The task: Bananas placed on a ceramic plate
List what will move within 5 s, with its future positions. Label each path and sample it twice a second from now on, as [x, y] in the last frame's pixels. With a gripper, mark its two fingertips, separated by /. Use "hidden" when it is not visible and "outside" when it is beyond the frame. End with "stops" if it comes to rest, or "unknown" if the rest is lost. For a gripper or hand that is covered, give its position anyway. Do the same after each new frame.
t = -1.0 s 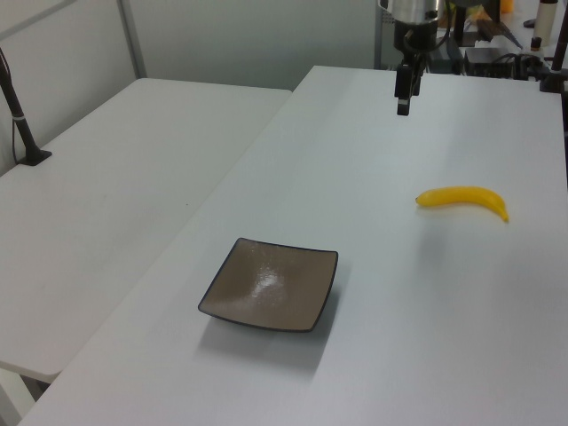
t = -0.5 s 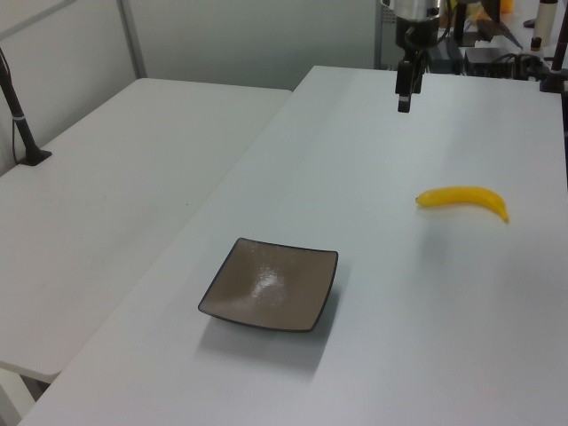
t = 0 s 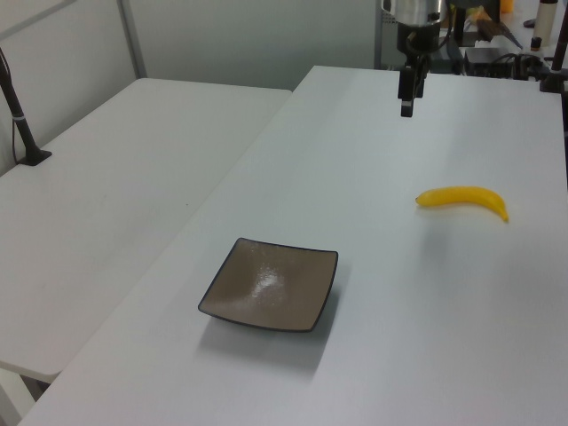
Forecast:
yellow banana: [464, 198] [464, 198] [464, 198] [464, 198] [464, 198] [464, 198] [466, 199] [449, 183] [416, 163] [370, 158] [324, 190]
gripper: [416, 98]/[406, 116] [430, 124]/[424, 143] [447, 153]/[443, 174] [462, 169]/[460, 192] [468, 179]/[469, 201] [469, 190]/[471, 212] [470, 199]/[471, 207] [454, 183]/[453, 190] [425, 169]/[422, 174] [381, 165]/[376, 168] [331, 201]/[323, 202]

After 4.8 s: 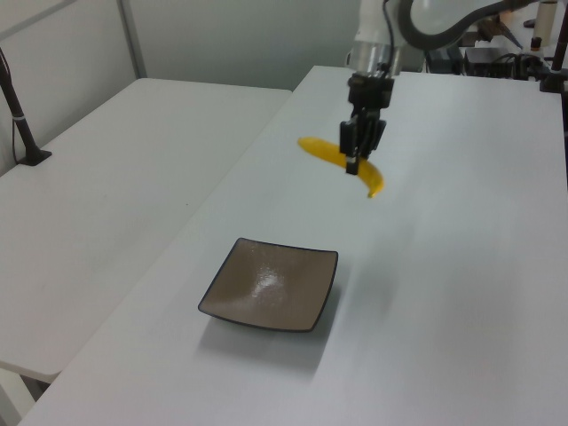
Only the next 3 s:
yellow banana: [344, 161] [300, 226] [271, 276] stops
gripper: [356, 175]/[349, 176] [313, 238]/[304, 240] [311, 241]/[285, 250] [336, 215]/[316, 233] [376, 173]/[373, 197] [402, 130]/[396, 153] [415, 113]/[406, 132]

